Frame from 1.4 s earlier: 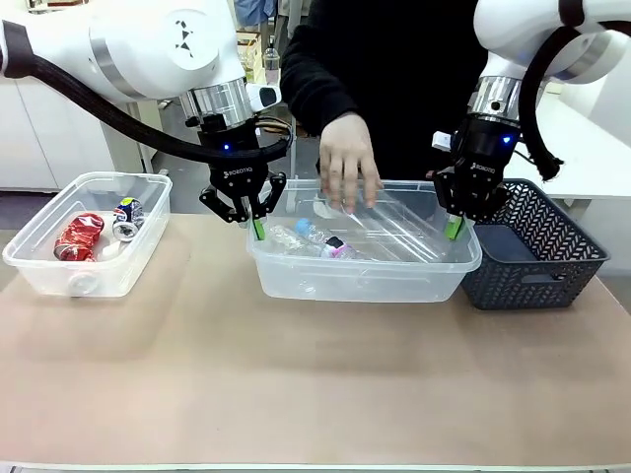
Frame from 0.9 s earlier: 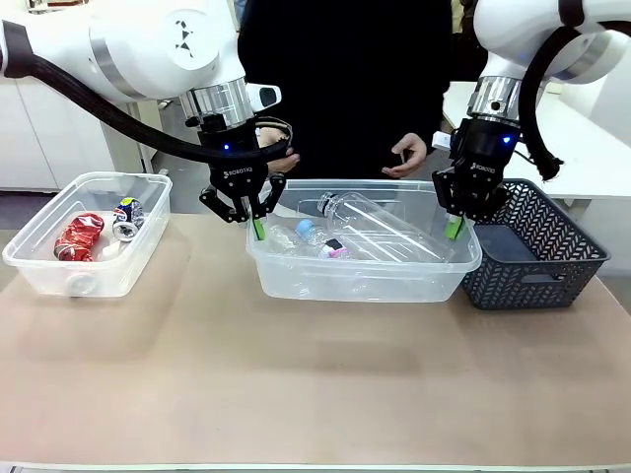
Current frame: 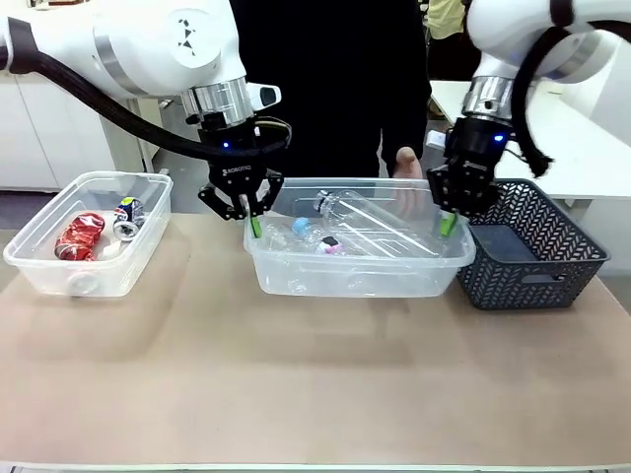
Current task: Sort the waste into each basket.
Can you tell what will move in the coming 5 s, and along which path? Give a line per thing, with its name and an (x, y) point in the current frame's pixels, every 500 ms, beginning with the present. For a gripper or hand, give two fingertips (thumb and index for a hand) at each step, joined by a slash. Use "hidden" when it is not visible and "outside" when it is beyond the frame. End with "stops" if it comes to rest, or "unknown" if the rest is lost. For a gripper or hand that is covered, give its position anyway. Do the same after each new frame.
clear plastic bin: (359, 237) (331, 223) (324, 223) (326, 224) (324, 223) (319, 221) (309, 215) (293, 206) (277, 197) (223, 230) (210, 238)
large clear plastic bottle: (381, 230) (352, 218) (346, 218) (348, 219) (346, 219) (343, 217) (330, 211) (306, 202) (282, 193) (229, 233) (217, 243)
small bottle with blue cap: (328, 245) (304, 228) (298, 228) (300, 229) (299, 229) (296, 228) (288, 221) (275, 207) (261, 193) (217, 225) (207, 234)
crumpled clear plastic bottle: (285, 249) (267, 231) (262, 230) (264, 231) (263, 232) (260, 232) (255, 225) (249, 211) (243, 198) (211, 214) (203, 219)
hand on the left: outside (252, 174)/(270, 201) (248, 175)/(264, 210) (250, 176)/(267, 211) (250, 176)/(268, 210) (250, 175)/(268, 208) (247, 169)/(263, 199) (243, 158)/(251, 183) (239, 146)/(240, 167) (224, 171)/(219, 181) (227, 185)/(222, 198)
hand on the right: (404, 154)/(398, 207) (392, 164)/(372, 204) (393, 175)/(367, 212) (394, 176)/(369, 213) (392, 176)/(367, 212) (387, 176)/(363, 210) (376, 174)/(356, 209) (356, 172)/(344, 210) (335, 170)/(332, 212) (296, 181)/(291, 206) (373, 198)/(376, 206)
robot's left gripper: (259, 238)/(256, 238) (235, 222)/(233, 222) (237, 219)/(235, 219) (236, 221)/(234, 221) (254, 210)/(215, 217) (229, 178)/(178, 193) (239, 177)/(191, 197) (236, 176)/(187, 195) (196, 131)/(156, 171) (89, 96)/(94, 170) (118, 94)/(112, 164)
robot's right gripper: (448, 237)/(445, 236) (402, 221)/(399, 221) (402, 222)/(400, 222) (402, 223)/(400, 222) (417, 210)/(385, 200) (451, 184)/(410, 168) (442, 184)/(408, 163) (443, 183)/(407, 164) (469, 159)/(446, 114) (572, 144)/(589, 67) (541, 143)/(548, 67)

